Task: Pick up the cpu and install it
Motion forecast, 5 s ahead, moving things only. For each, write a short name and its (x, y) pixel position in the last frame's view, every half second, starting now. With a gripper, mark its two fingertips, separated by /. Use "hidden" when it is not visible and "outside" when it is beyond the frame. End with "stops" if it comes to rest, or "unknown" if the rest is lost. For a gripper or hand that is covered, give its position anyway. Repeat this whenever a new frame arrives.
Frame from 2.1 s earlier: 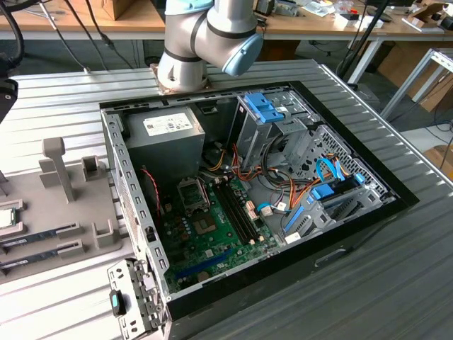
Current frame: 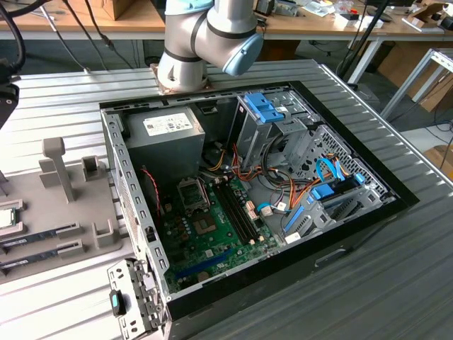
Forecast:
gripper: outside outside outside outside outside outside outside (7, 149)/outside (8, 149)/outside (8, 150)/outside (9, 153)/outside

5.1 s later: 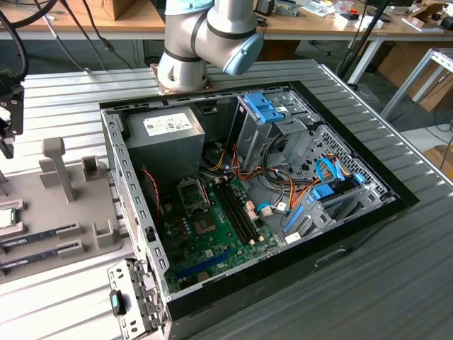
gripper: (9, 153)/outside (10, 154)/outside (10, 154)/outside (14, 162)/outside (15, 164)/outside (17, 169)/outside (17, 169)/outside (15, 173)/outside (14, 176)/outside stops

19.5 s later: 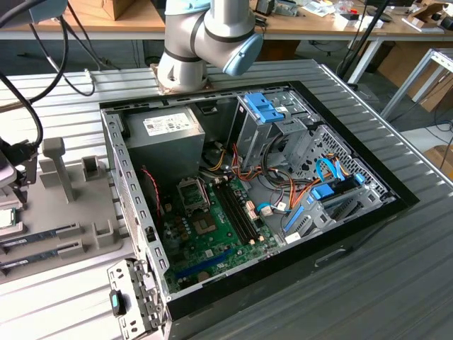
gripper: (23, 198)/outside (21, 199)/outside (18, 201)/outside (18, 202)/outside (19, 203)/outside (19, 203)/outside (20, 204)/outside stops

